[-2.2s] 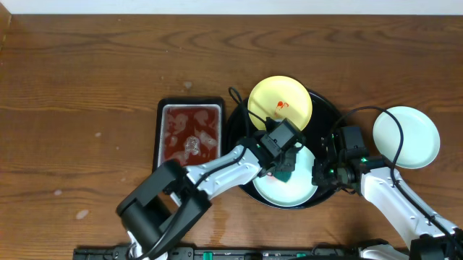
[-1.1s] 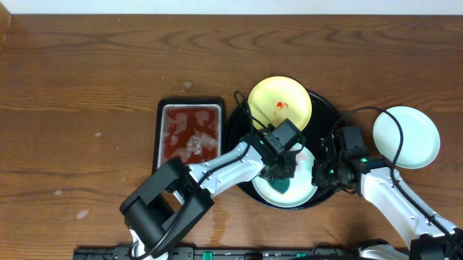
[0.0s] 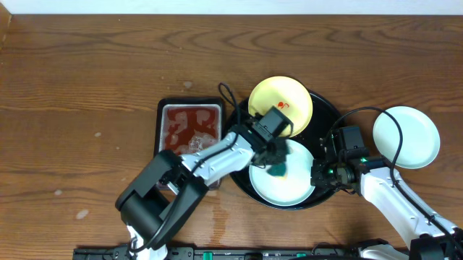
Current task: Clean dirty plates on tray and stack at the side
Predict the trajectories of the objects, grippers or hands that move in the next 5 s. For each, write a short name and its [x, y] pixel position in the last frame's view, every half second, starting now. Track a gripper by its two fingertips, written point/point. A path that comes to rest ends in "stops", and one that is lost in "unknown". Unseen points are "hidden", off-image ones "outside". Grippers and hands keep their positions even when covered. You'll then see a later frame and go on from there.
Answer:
green and yellow sponge: [278, 160] [264, 170] [278, 181] [280, 172] [279, 159] [265, 172] [279, 179] [284, 181] [277, 178] [270, 175] [280, 177]
robot's left gripper: [276, 157]/[279, 157] [263, 170]/[265, 169] [279, 179]/[281, 179] [300, 177]/[302, 177] [277, 159]/[279, 159] [264, 173]/[266, 172] [283, 181]/[285, 181] [289, 173]/[290, 173] [267, 164]/[269, 164] [268, 173]/[270, 173] [289, 176]/[291, 176]

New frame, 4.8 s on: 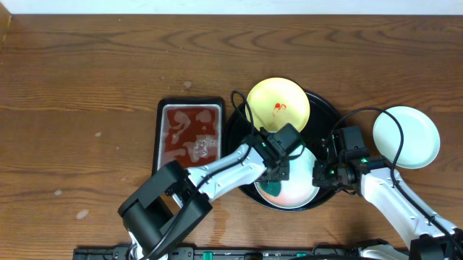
green and yellow sponge: [276, 178] [286, 174] [279, 168] [264, 168] [247, 166] [223, 156] [199, 146] [190, 144] stops
robot's left gripper: [276, 176]/[278, 176] [295, 174]/[297, 174] [276, 161]/[278, 161] [263, 169]/[265, 169] [250, 156]/[252, 156] [207, 138]/[209, 138] [188, 134]/[190, 134] [186, 139]/[196, 138] [182, 145]/[197, 144] [182, 153]/[195, 152] [184, 156]/[195, 155]

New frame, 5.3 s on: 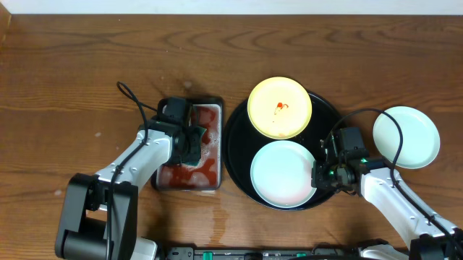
pale green plate: [284, 173] [284, 173] [284, 173] [284, 173] [284, 173] [284, 173] [284, 173] [284, 173] [284, 173] [281, 173] [271, 169]
robot's left gripper: [184, 156]/[195, 154] [182, 144]/[196, 142] [186, 125]/[200, 123] [189, 134]/[201, 132] [189, 134]/[201, 132] [188, 133]/[200, 133] [188, 134]/[200, 134] [188, 134]/[200, 135] [180, 138]/[195, 138] [176, 156]/[186, 154] [177, 159]/[184, 157]
robot's right gripper: [316, 178]/[316, 178] [316, 178]/[316, 178] [316, 178]/[316, 178] [316, 178]/[316, 178] [316, 178]/[316, 178] [316, 178]/[316, 178] [316, 178]/[316, 178] [316, 178]/[316, 178] [316, 178]/[316, 178] [314, 178]/[314, 178] [302, 170]/[302, 170]

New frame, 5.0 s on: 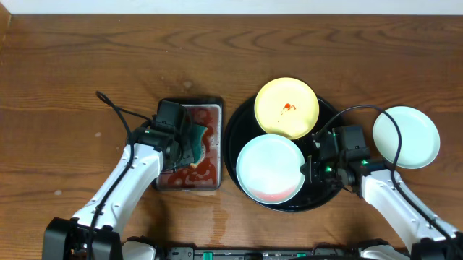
pale green plate: [271, 169] [284, 165] [302, 152] [314, 143] [308, 135] [295, 122] [291, 120] [291, 117] [291, 113] [294, 109] [303, 108]
robot's right gripper: [302, 170]/[302, 170] [317, 165]/[317, 165] [341, 155]/[341, 155] [344, 145]/[344, 145] [341, 130]/[341, 130] [315, 114]/[315, 114] [313, 112]/[313, 112] [312, 107]/[312, 107] [313, 101]/[313, 101] [314, 94]/[314, 94] [316, 93]/[316, 93]

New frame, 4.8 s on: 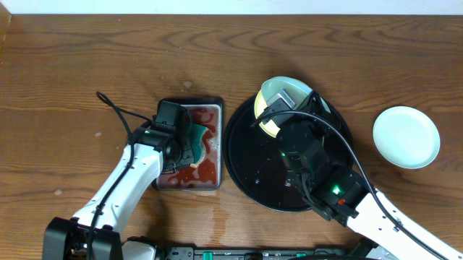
pale green plate: [295, 107] [315, 109] [349, 116] [386, 124] [401, 129] [403, 132] [405, 135] stops
yellow plate with red stain: [287, 108] [287, 108] [287, 108] [287, 108] [287, 108] [287, 108] [287, 108] [287, 108] [287, 108] [287, 108] [283, 119]
robot's right gripper: [315, 93]/[315, 93] [328, 93]/[328, 93] [387, 126]/[387, 126] [409, 149]/[409, 149] [428, 165]/[428, 165] [425, 160]/[427, 172] [415, 137]/[421, 153] [340, 111]/[358, 115] [312, 111]/[331, 110] [313, 117]/[319, 118] [313, 120]/[313, 120]

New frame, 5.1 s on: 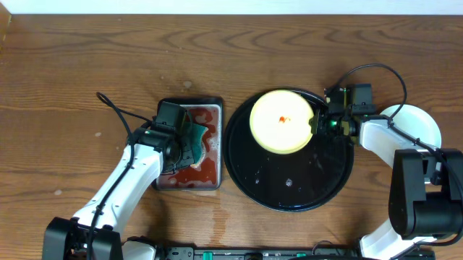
green and yellow sponge: [192, 144] [192, 144] [192, 144] [193, 144] [193, 144] [192, 145] [192, 145] [191, 145] [186, 144] [184, 139] [184, 129]
yellow plate with red stain: [282, 121] [274, 143] [279, 144] [282, 145] [277, 149] stops
robot's left gripper: [176, 160]/[184, 159] [177, 159]/[184, 157] [181, 141]/[188, 139] [184, 147]/[192, 145] [186, 147]/[193, 146] [183, 140]/[197, 137] [189, 145]/[197, 144] [191, 145]/[193, 144] [183, 144]/[185, 144] [184, 139]/[186, 138] [177, 116]/[179, 116]
robot's right gripper: [311, 122]/[311, 122] [303, 147]/[303, 147] [305, 152]/[305, 152] [313, 145]/[313, 145] [308, 147]/[308, 147] stops

